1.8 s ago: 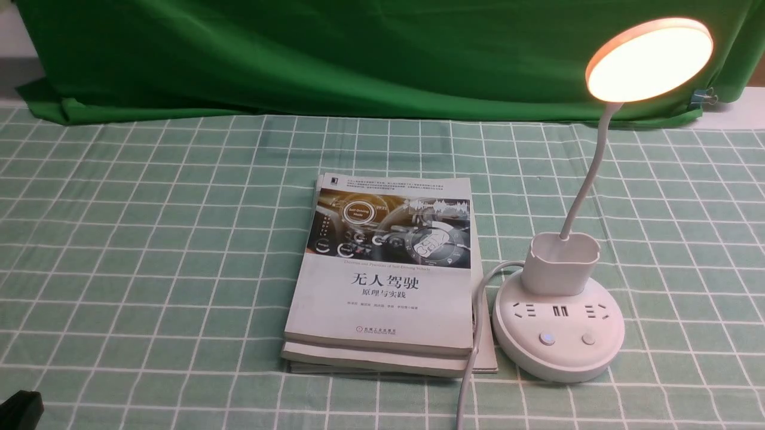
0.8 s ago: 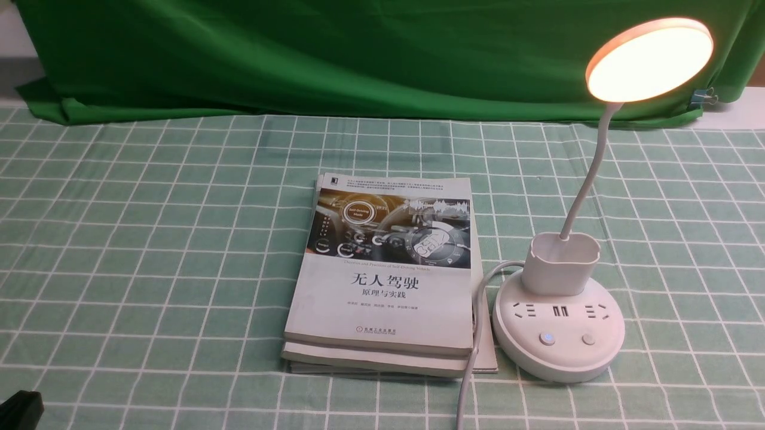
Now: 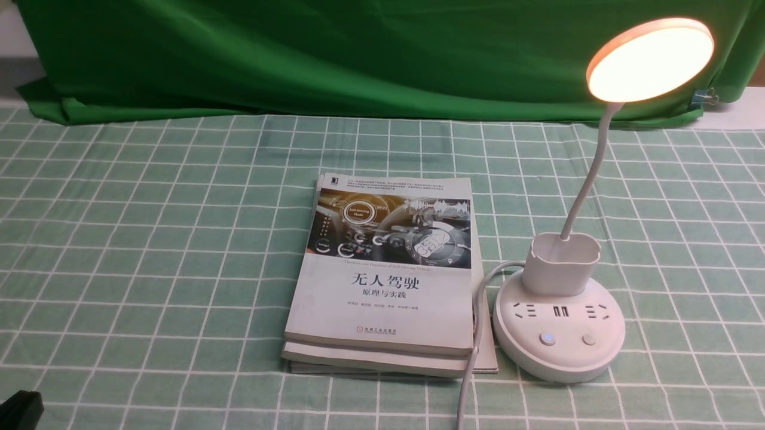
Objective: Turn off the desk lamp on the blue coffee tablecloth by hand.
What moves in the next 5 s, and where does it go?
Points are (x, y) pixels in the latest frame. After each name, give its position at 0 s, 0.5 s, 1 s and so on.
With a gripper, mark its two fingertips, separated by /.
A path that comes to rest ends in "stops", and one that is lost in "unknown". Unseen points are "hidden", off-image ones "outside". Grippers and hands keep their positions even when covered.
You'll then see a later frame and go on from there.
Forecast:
robot's right gripper: outside (729, 375)/(732, 375) (645, 361)/(648, 360) (612, 345)/(616, 344) (611, 339)/(614, 338) (596, 328)/(599, 327) (585, 330)/(588, 329) (589, 324)/(592, 324) (586, 335)/(589, 334) (589, 321)/(592, 321) (587, 331)/(590, 330)

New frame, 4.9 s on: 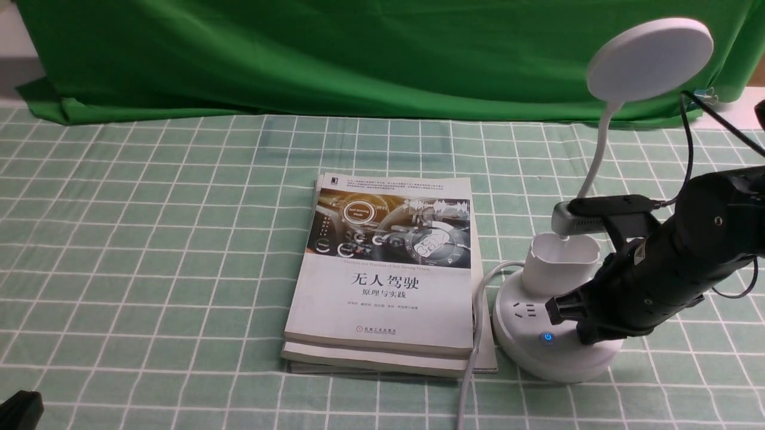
robot's right gripper: (585, 334)/(588, 334) (592, 310)/(595, 309) (591, 313)/(594, 312) (586, 330)/(589, 329) (587, 327)/(590, 327) (652, 315)/(656, 315) (729, 326)/(736, 324) outside outside outside outside

